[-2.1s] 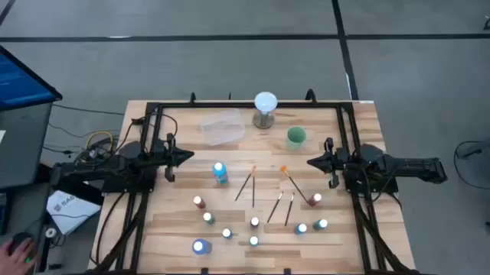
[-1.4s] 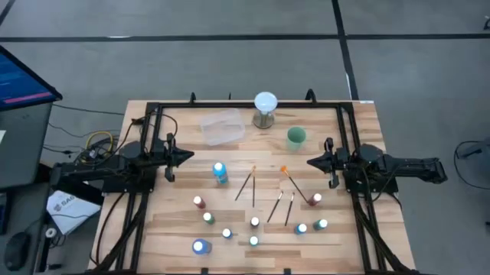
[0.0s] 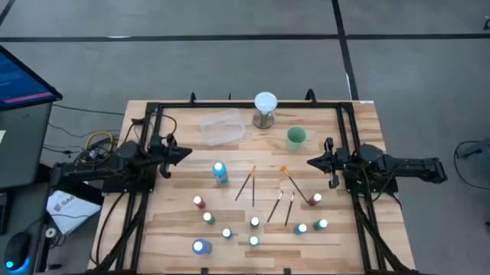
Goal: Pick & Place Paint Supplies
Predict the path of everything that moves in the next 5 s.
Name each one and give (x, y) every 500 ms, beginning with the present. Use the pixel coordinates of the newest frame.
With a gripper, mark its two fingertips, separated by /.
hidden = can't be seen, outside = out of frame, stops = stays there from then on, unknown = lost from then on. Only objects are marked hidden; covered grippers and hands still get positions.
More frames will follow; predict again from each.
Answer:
robot's left gripper: (192, 150)/(192, 150) (180, 142)/(180, 142) (163, 127)/(163, 127) (167, 116)/(166, 117) (197, 109)/(190, 118) (215, 119)/(212, 131) (216, 124)/(215, 135) (220, 142)/(220, 153) (220, 153)/(220, 163) (224, 161)/(223, 171) (224, 163)/(224, 172)

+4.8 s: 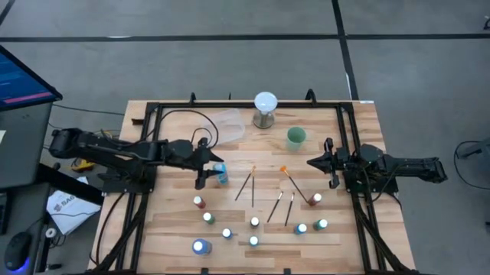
light blue paint bottle: (220, 173) (220, 173) (220, 173) (220, 173) (220, 174) (225, 154) (227, 128) (229, 115) (232, 112) (231, 114) (229, 117)
robot's left gripper: (224, 161)/(224, 171) (225, 163)/(225, 173) (223, 161)/(223, 170) (224, 164)/(224, 171) (224, 166)/(224, 172) (225, 145)/(227, 151) (223, 108)/(226, 113) (229, 101)/(232, 105) (231, 98)/(235, 102) (233, 98)/(236, 101) (226, 95)/(231, 102)

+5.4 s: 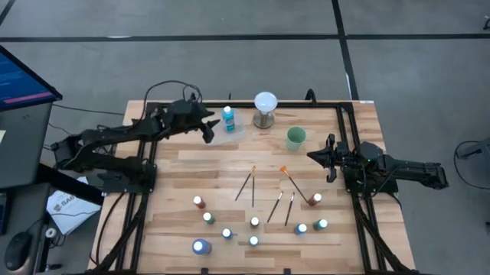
robot's left gripper: (215, 114)/(220, 120) (222, 121)/(222, 121) (224, 121)/(224, 121) (225, 114)/(225, 114) (219, 118)/(219, 124) (204, 177)/(197, 190) (203, 229)/(192, 242) (207, 239)/(196, 252) (204, 246)/(194, 258) (207, 244)/(199, 255) (209, 242)/(205, 248)

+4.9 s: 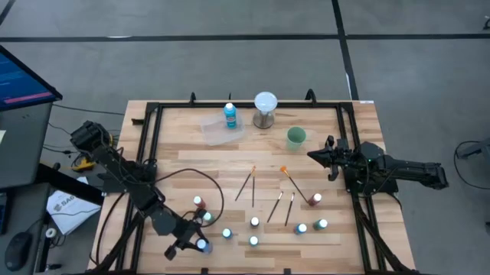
large dark blue paint bottle: (204, 246) (209, 249) (217, 203) (215, 122) (228, 125) (232, 124) stops
robot's left gripper: (208, 244)/(204, 250) (213, 244)/(209, 251) (211, 187)/(211, 195) (210, 114)/(215, 119) (227, 115)/(231, 120) (232, 114)/(236, 119) (234, 115)/(238, 120) (235, 117)/(239, 122) (235, 116)/(238, 120) (237, 116)/(241, 123) (217, 140)/(216, 157)

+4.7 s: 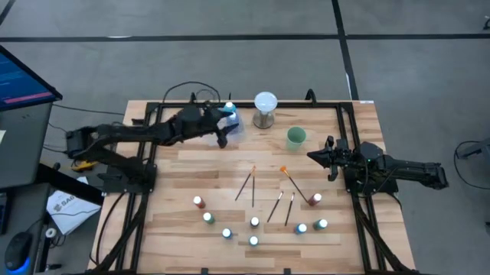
small red paint bottle: (199, 202) (199, 202) (199, 202) (199, 202) (199, 202) (199, 202) (200, 202) (205, 187) (208, 152) (213, 132) (218, 124)
robot's left gripper: (234, 114)/(239, 125) (203, 169)/(196, 186) (201, 190)/(195, 205) (201, 193)/(196, 207) (202, 193)/(197, 208) (205, 196)/(201, 208) (204, 199)/(202, 205) (207, 183)/(207, 188) (210, 146)/(213, 151) (211, 113)/(215, 117) (221, 112)/(224, 116)

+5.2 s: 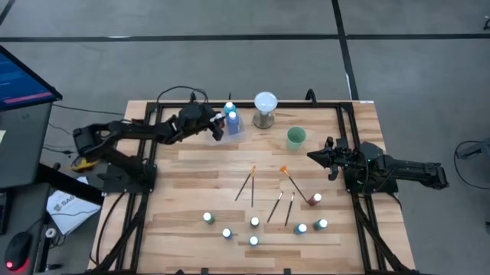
robot's left gripper: (221, 112)/(224, 116) (222, 111)/(225, 115) (223, 111)/(227, 116) (222, 104)/(228, 112) (213, 136)/(211, 150) (213, 197)/(205, 213) (217, 216)/(209, 230) (211, 213)/(204, 226) (210, 210)/(204, 223) (213, 211)/(206, 224) (213, 214)/(209, 222)

